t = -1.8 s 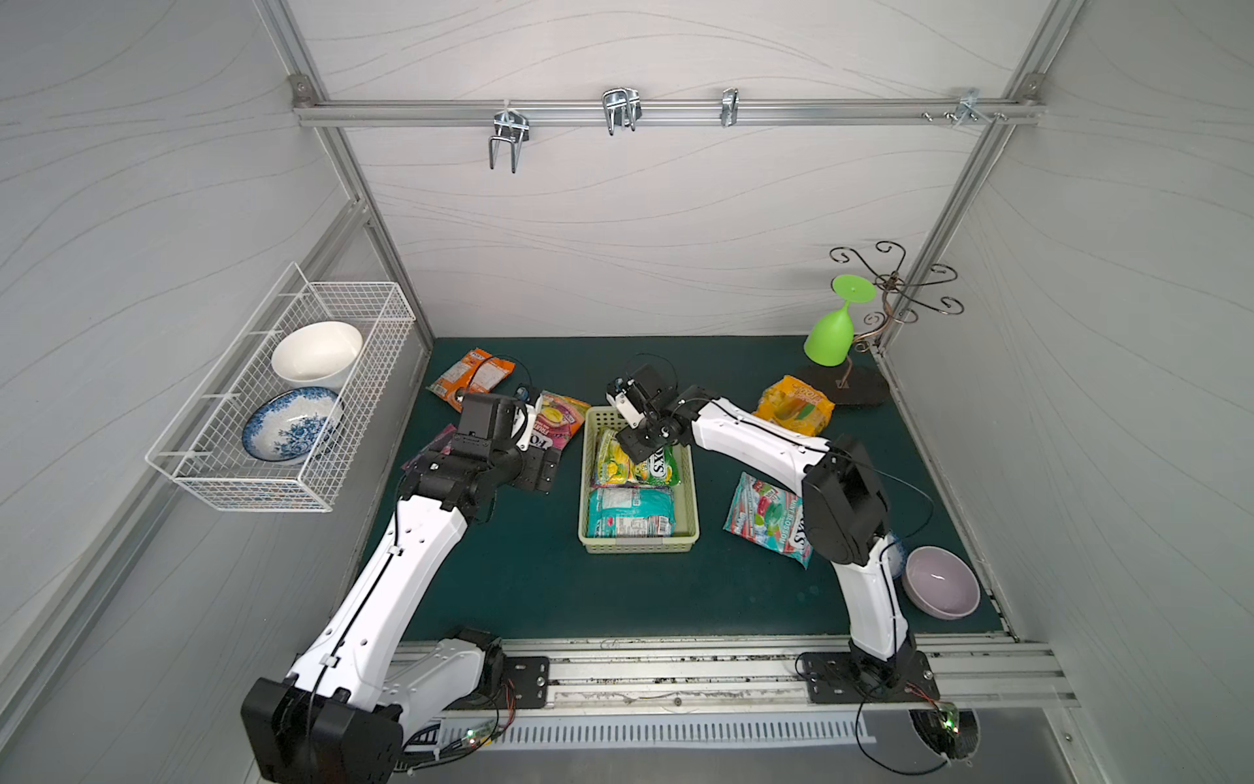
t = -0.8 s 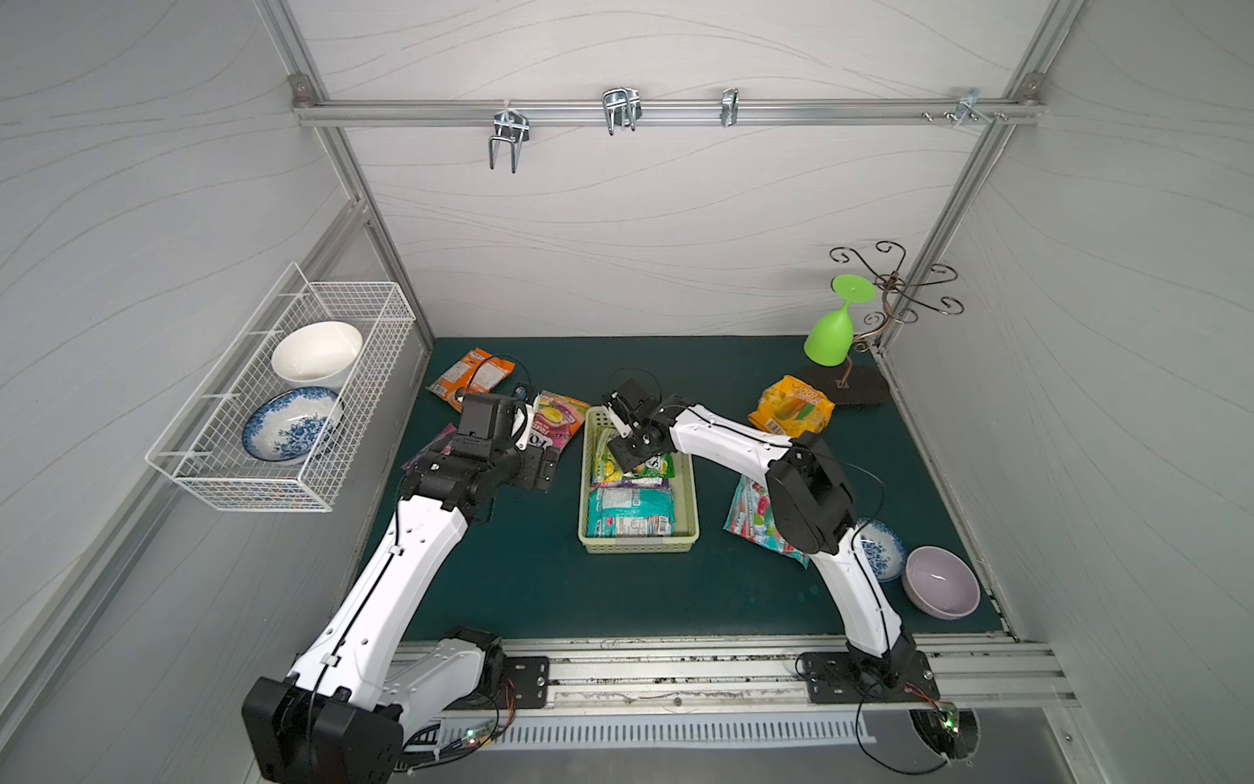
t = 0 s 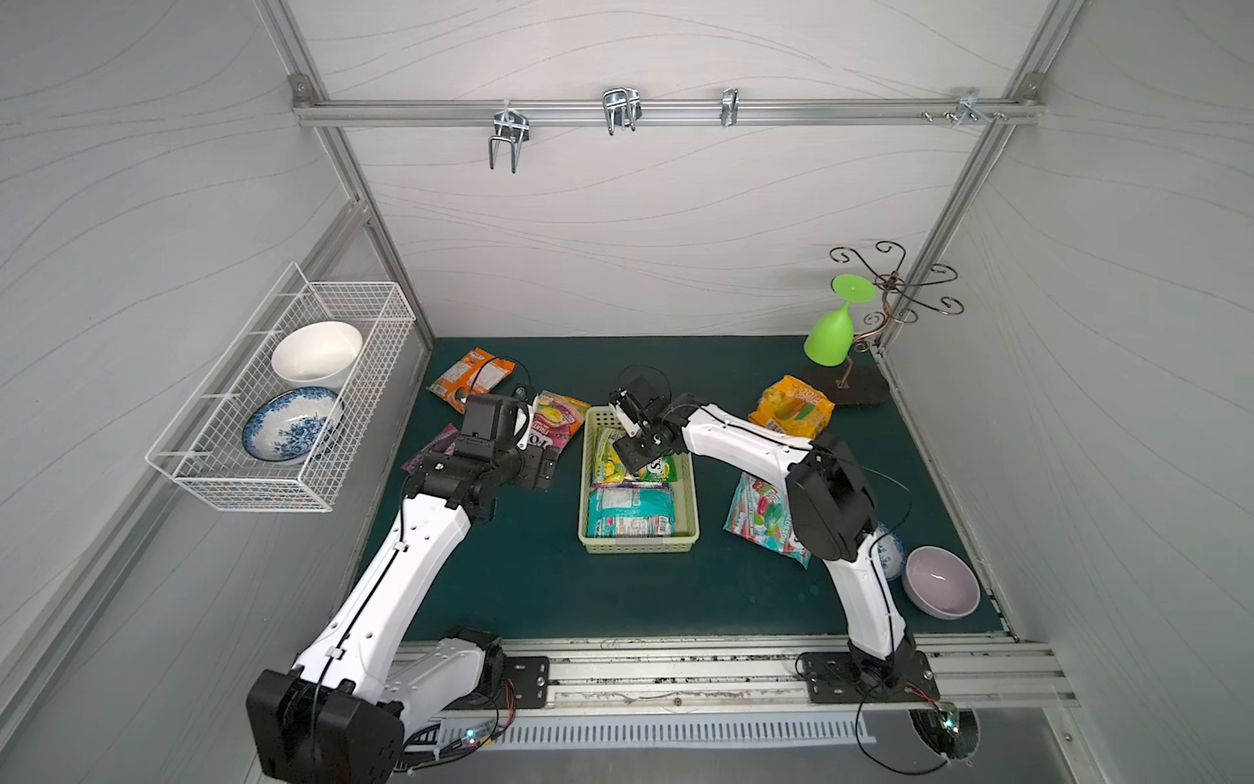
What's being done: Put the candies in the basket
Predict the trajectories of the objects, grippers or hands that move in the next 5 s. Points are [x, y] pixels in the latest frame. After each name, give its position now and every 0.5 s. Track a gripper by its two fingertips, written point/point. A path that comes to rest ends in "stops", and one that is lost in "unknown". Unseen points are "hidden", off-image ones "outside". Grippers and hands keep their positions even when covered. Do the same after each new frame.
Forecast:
orange-pink candy bag: [545, 427] [545, 427] [545, 427] [545, 427] [545, 427] [545, 427] [545, 427] [545, 427] [545, 426] [523, 408] [541, 394]
left gripper: [547, 488]/[529, 486] [543, 482]/[525, 480] [539, 472]/[521, 470] [533, 458]/[515, 456] [532, 441]/[515, 439] [537, 424]/[522, 422] [540, 416]/[526, 417] [539, 412]/[529, 414] [536, 412]/[529, 414] [518, 394]/[512, 396] [529, 388]/[523, 390]
right gripper: [627, 468]/[643, 468] [643, 455]/[660, 455] [660, 463]/[678, 463] [702, 458]/[721, 458] [739, 459]/[759, 459] [759, 466]/[776, 471] stops

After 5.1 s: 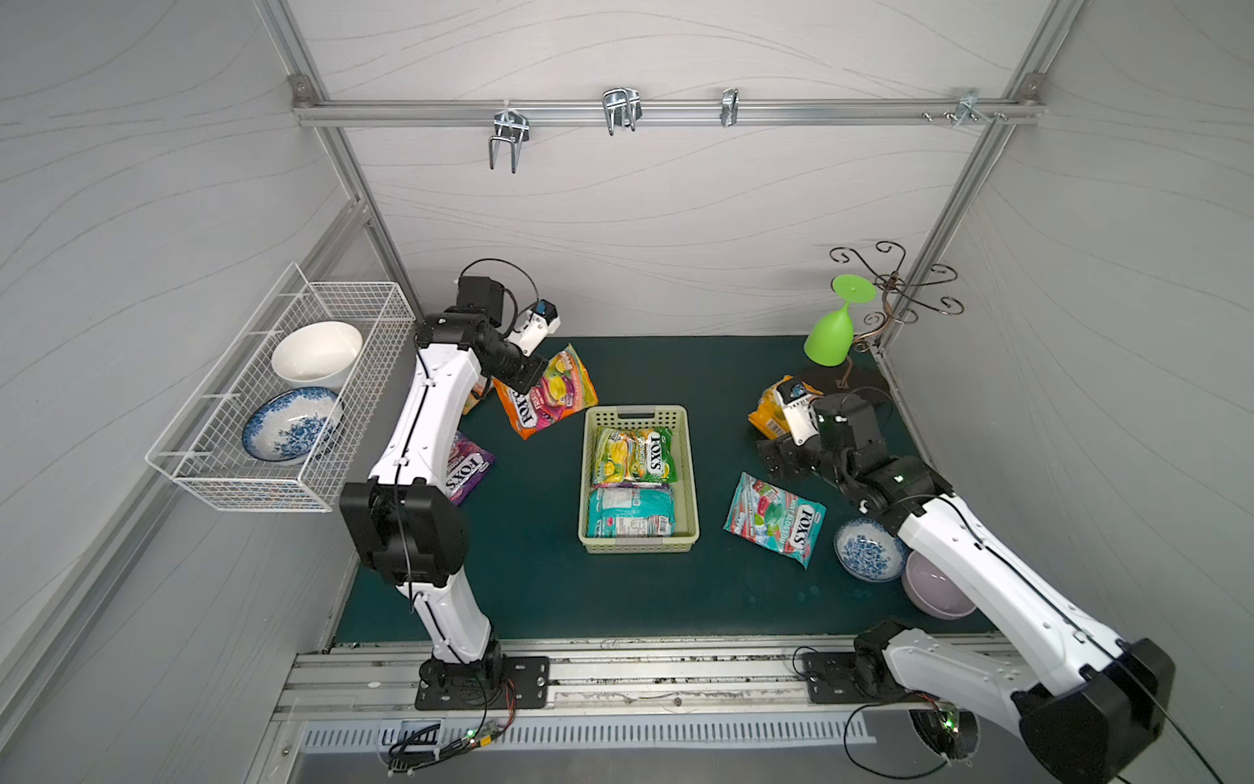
orange-pink candy bag: [547, 392] [598, 429] [627, 460] [634, 488] [633, 505] stops
left gripper: [533, 388]/[527, 390] [573, 421]/[567, 425] [603, 447]/[598, 451] [616, 469]/[611, 473] [620, 487]/[614, 491] [627, 491]/[618, 496] [635, 493]/[619, 499] [636, 491]/[618, 499] [638, 495]/[621, 504] [641, 498]/[623, 508] [622, 497]/[606, 508]

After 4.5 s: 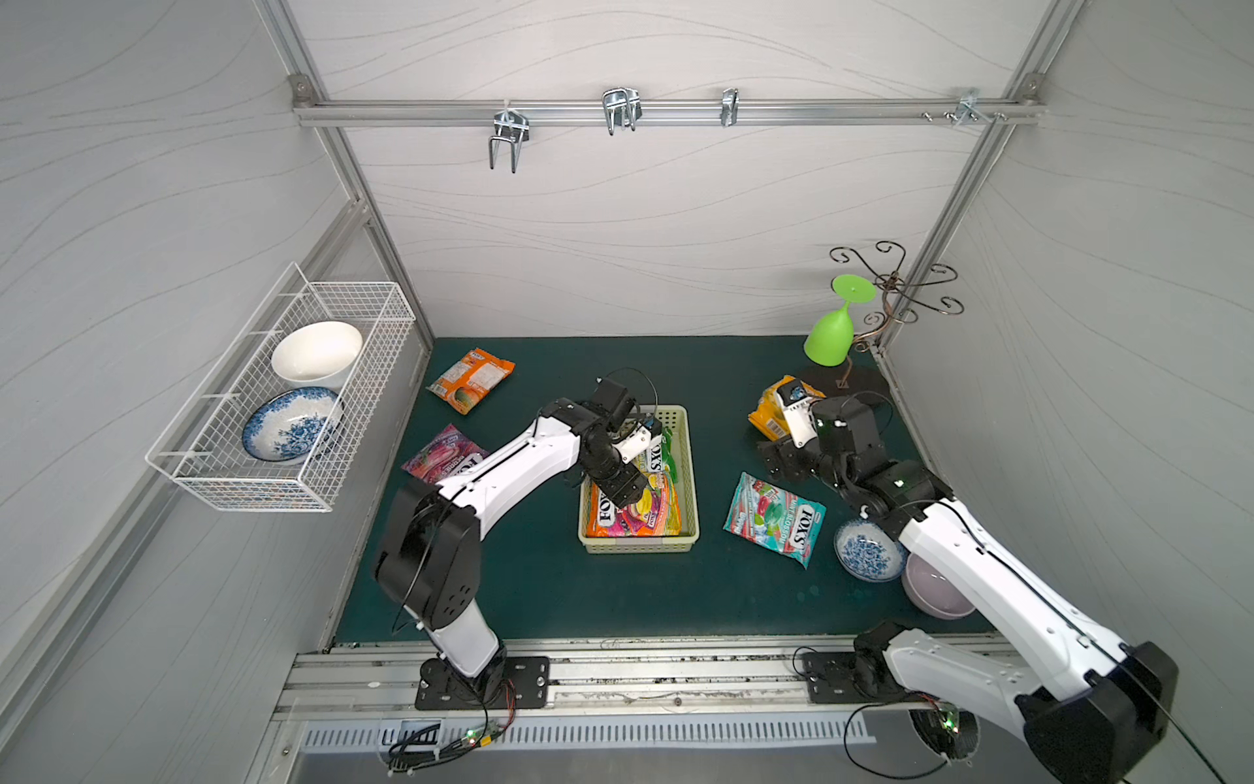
teal Fox's candy bag: [774, 519] [774, 519] [774, 519] [774, 519] [774, 519] [774, 515] [776, 506] [777, 496] [782, 496] [793, 512] [801, 525]
left gripper: [641, 498]/[623, 508] [622, 497]/[606, 508] [604, 496]/[588, 509] [589, 495]/[573, 509] [583, 489]/[569, 504] [580, 486]/[566, 501] stops
right gripper: [764, 468]/[782, 474] [769, 487]/[786, 493] [774, 506]/[790, 511] [779, 522]/[794, 526] [783, 523]/[797, 529] [785, 518]/[798, 525] [785, 503]/[795, 510] [784, 489]/[792, 495] [779, 475]/[787, 481] [769, 463]/[782, 469] [758, 463]/[776, 467]

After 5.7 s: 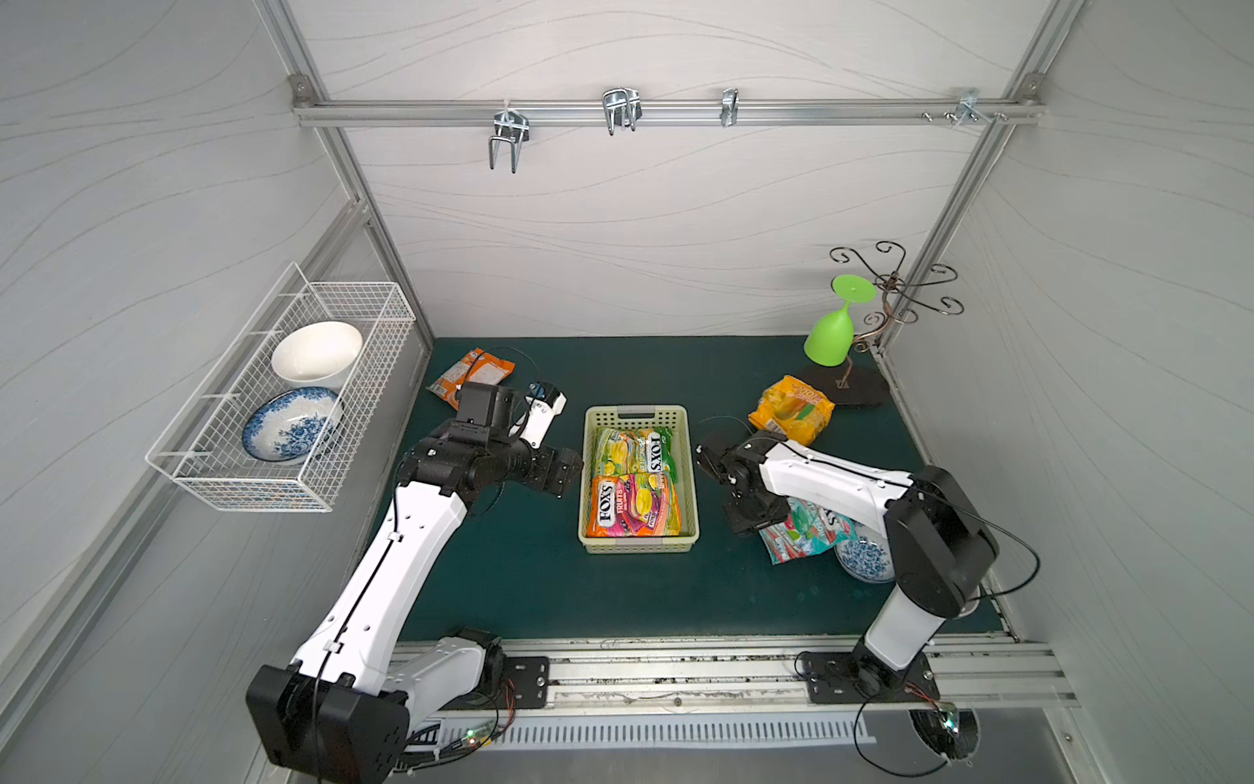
teal Fox's candy bag: [801, 525] [801, 528] [801, 530] [804, 526] [808, 501] [786, 483] [770, 439] [724, 411] [674, 414] [664, 429] [655, 440]
right gripper: [741, 533]/[766, 523] [737, 541]/[763, 532] [741, 546]/[761, 536] [750, 539]/[763, 530] [765, 501]/[775, 496] [777, 468]/[785, 464] [768, 427]/[775, 425] [728, 403]/[734, 403] [680, 398]/[686, 400] [661, 409]/[667, 411] [638, 421]/[644, 423]

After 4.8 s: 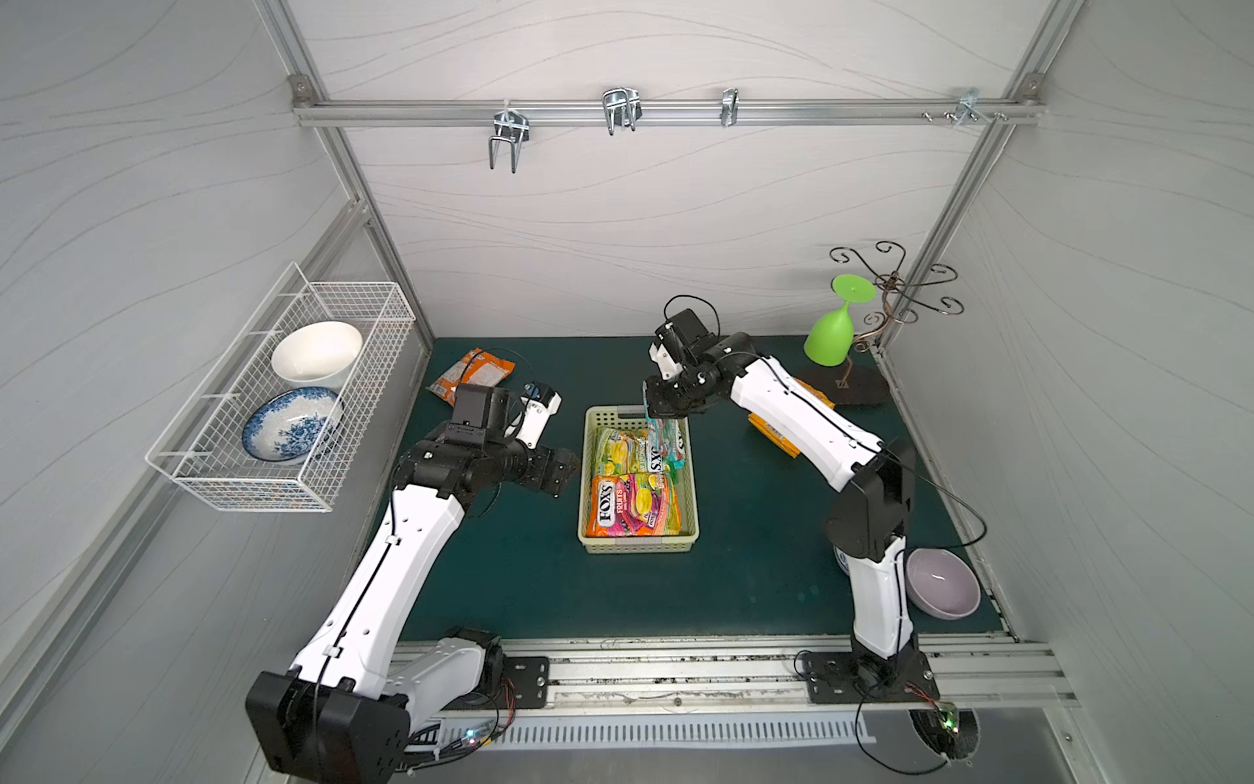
teal Fox's candy bag: [662, 437] [645, 445] [639, 447] stops
left gripper: [572, 478]/[560, 496] [572, 478]/[560, 496] [570, 478]/[558, 496] [570, 478]/[558, 496] [570, 478]/[558, 496] [570, 478]/[558, 496] [565, 477]/[552, 490] [548, 482]/[530, 479] [532, 481]/[515, 477] [514, 484]/[496, 480] [507, 480]/[487, 476]
right gripper: [651, 416]/[656, 417] [619, 429]/[625, 431] [607, 421]/[623, 425] [625, 449]/[642, 447] [635, 469]/[652, 463] [615, 463]/[633, 457] [626, 453]/[644, 447] [628, 448]/[645, 442] [656, 432]/[674, 427] [715, 453]/[735, 450] [767, 469]/[788, 471]

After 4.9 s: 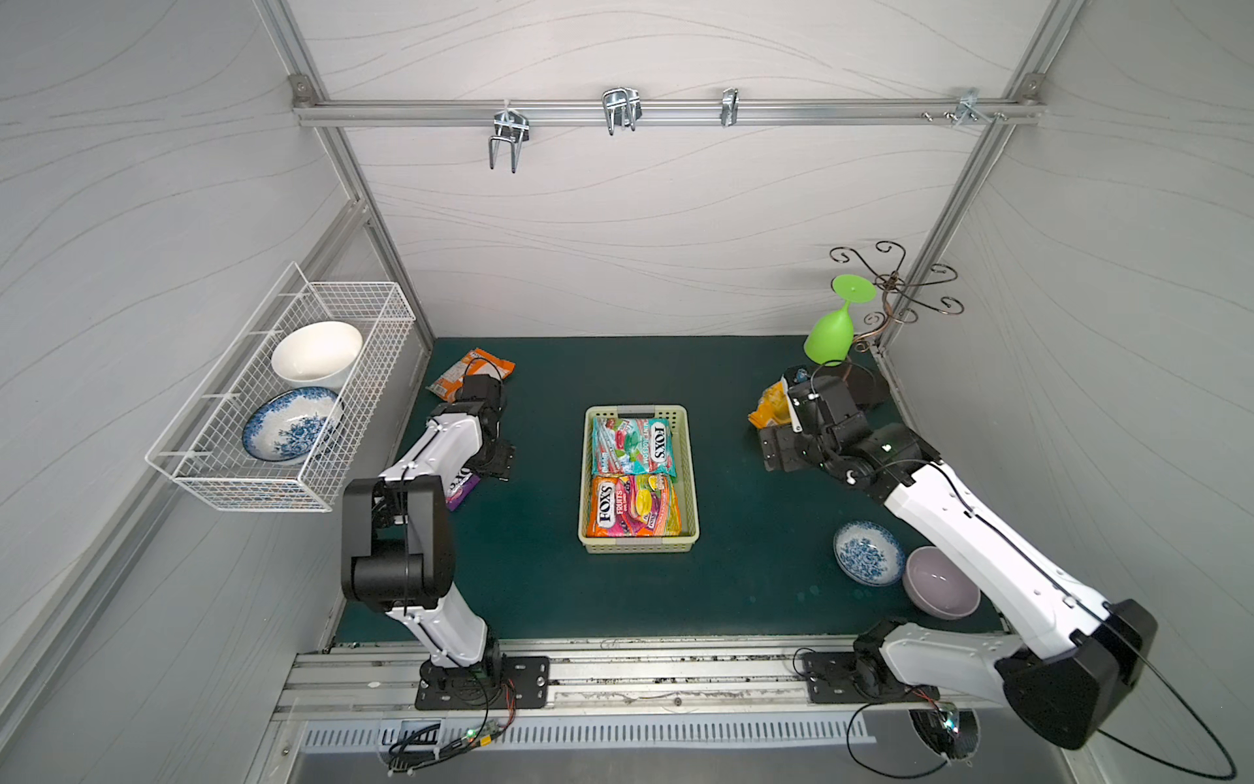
purple candy bag: [449, 466] [449, 466] hidden [460, 465] [482, 447] [534, 417] [596, 412] [638, 460] [644, 482] [638, 499] [637, 502]
left gripper: [507, 480]/[488, 476] [501, 480]/[483, 475] [492, 472]/[482, 470] [488, 463]/[480, 461] [494, 451]/[488, 449] [520, 432]/[516, 428] [564, 425]/[560, 419] [601, 466]/[601, 460] [611, 484]/[613, 478] [598, 505]/[604, 495] [569, 519]/[575, 504]
right gripper: [766, 468]/[788, 470] [769, 475]/[791, 477] [772, 476]/[793, 478] [772, 476]/[794, 478] [770, 478]/[792, 478] [770, 478]/[792, 478] [770, 478]/[792, 478] [769, 478]/[791, 478] [767, 478]/[788, 478] [761, 481]/[783, 481] [723, 498]/[744, 498]

